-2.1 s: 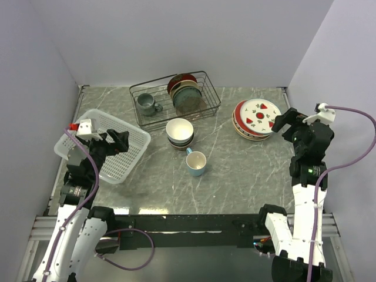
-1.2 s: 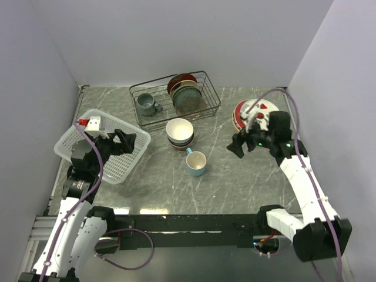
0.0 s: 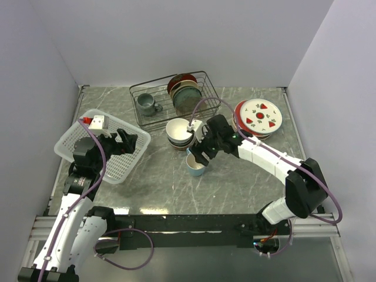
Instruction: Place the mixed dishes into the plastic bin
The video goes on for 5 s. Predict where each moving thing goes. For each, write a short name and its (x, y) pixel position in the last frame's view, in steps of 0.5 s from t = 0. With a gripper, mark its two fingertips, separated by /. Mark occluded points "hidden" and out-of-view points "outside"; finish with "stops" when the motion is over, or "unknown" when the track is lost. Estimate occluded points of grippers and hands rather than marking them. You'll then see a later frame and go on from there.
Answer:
white watermelon-pattern plate: (260, 116) (260, 116) (260, 116) (261, 116) (262, 117) (260, 119) (256, 122) (255, 122) (254, 122) (254, 123) (252, 125)
robot's left gripper: (117, 134)/(136, 135) (116, 134)/(136, 135) (116, 134)/(136, 135) (116, 134)/(136, 135) (116, 134)/(136, 135) (123, 133)/(141, 135) (150, 133)/(160, 132) (189, 126)/(198, 114) (221, 119)/(230, 106) (229, 136)/(239, 123) (235, 132)/(240, 125)
robot's right gripper: (197, 161)/(205, 147) (229, 132)/(244, 124) (242, 121)/(251, 117) (243, 124)/(248, 122) (245, 122)/(245, 122) (249, 121)/(249, 121) (248, 136)/(248, 136) (247, 134)/(247, 134) (248, 133)/(248, 133) (246, 133)/(246, 133) (244, 136)/(244, 136)

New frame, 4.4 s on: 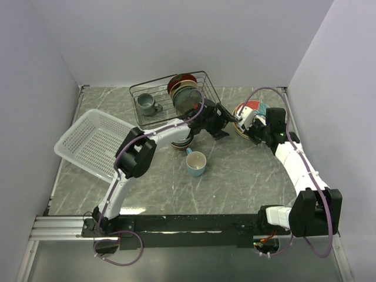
white watermelon-pattern plate: (254, 123) (252, 125) (251, 127) (247, 128) (228, 125) (191, 135) (165, 137) (147, 136) (124, 125) (108, 126) (102, 136)
robot's left gripper: (228, 135)/(238, 122) (233, 133)/(240, 124) (240, 129)/(241, 128) (236, 131)/(237, 130) (214, 123)/(215, 122) (173, 137)/(175, 136) (149, 143)/(150, 142) (133, 141)/(135, 140) (108, 127)/(108, 125) (99, 138)/(98, 136) (94, 150)/(94, 148)
robot's right gripper: (247, 133)/(247, 133) (244, 135)/(244, 135) (243, 137)/(243, 137) (247, 133)/(258, 120) (249, 132)/(269, 116) (246, 133)/(262, 123) (238, 145)/(251, 136) stops

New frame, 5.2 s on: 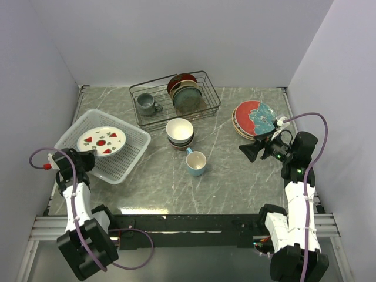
robot's left gripper: (94, 152)/(94, 150) (92, 152)/(92, 150) (90, 149)/(91, 146) (88, 149)/(89, 133) (87, 152)/(90, 133) (85, 156)/(89, 136) (84, 157)/(88, 137) (84, 156)/(89, 135) (89, 150)/(95, 131) (106, 140)/(117, 128) (113, 138)/(129, 135)
robot's right gripper: (240, 145)/(254, 137) (240, 145)/(254, 137) (240, 146)/(254, 137) (240, 146)/(254, 137) (240, 146)/(254, 137) (240, 145)/(254, 137) (240, 145)/(254, 136) (240, 145)/(255, 136) (241, 144)/(256, 136) (245, 143)/(261, 134) (245, 143)/(261, 133)

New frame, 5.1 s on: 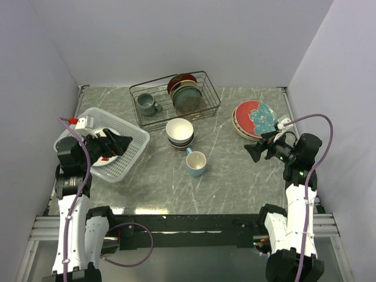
robot's left gripper: (115, 138)/(131, 137) (117, 135)/(133, 137) (117, 135)/(133, 137) (117, 135)/(133, 137) (117, 136)/(133, 138) (117, 136)/(133, 137) (117, 136)/(133, 137) (117, 136)/(133, 137) (117, 136)/(133, 137) (121, 137)/(135, 138) (135, 139)/(143, 136)
robot's right gripper: (245, 145)/(261, 134) (248, 141)/(264, 132) (250, 135)/(267, 126) (238, 135)/(250, 126) (242, 130)/(247, 125) (241, 129)/(246, 125) (241, 129)/(245, 126) (243, 130)/(247, 126) (246, 129)/(247, 128) (249, 129)/(249, 129) (254, 129)/(254, 128)

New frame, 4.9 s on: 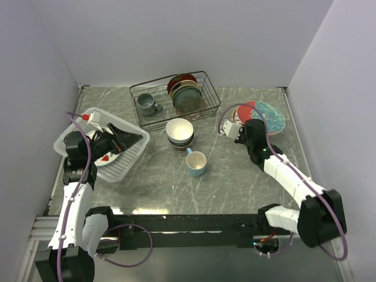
red plate with teal flower: (261, 118) (255, 115) (241, 130) (240, 133) (238, 135) (238, 136) (240, 135) (230, 137) (196, 138) (167, 125) (135, 124)
robot's left gripper: (134, 139)/(142, 136) (165, 140)/(171, 135) (200, 143)/(211, 139) (213, 147)/(226, 144) (211, 147)/(228, 144) (216, 145)/(227, 143) (221, 142)/(223, 141) (210, 142)/(210, 142) (177, 144)/(177, 144) (149, 134)/(149, 133) (119, 135)/(119, 134)
robot's right gripper: (254, 129)/(254, 129) (253, 132)/(253, 132) (245, 148)/(245, 148) (244, 152)/(244, 152) (243, 154)/(243, 154) (242, 155)/(242, 155) (242, 156)/(243, 156) (236, 163)/(240, 151) (236, 162)/(246, 142) (227, 153)/(242, 135) (229, 153)/(242, 142)

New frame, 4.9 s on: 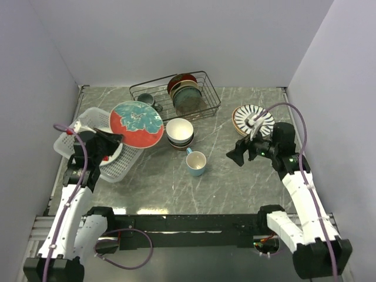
red plate with teal flower: (136, 124) (124, 121) (110, 127) (101, 134) (100, 142) (101, 144) (99, 145) (97, 143) (97, 142) (98, 144) (99, 147)
robot's left gripper: (122, 135)/(122, 135) (111, 133)/(111, 133) (97, 137)/(97, 137) (91, 149)/(91, 148) (92, 155)/(92, 154) (93, 157)/(93, 155) (90, 157)/(91, 148) (92, 156)/(94, 141) (92, 157)/(95, 140) (93, 160)/(98, 142) (94, 165)/(99, 145)
robot's right gripper: (226, 154)/(239, 141) (232, 153)/(245, 141) (234, 152)/(248, 140) (235, 151)/(249, 140) stops

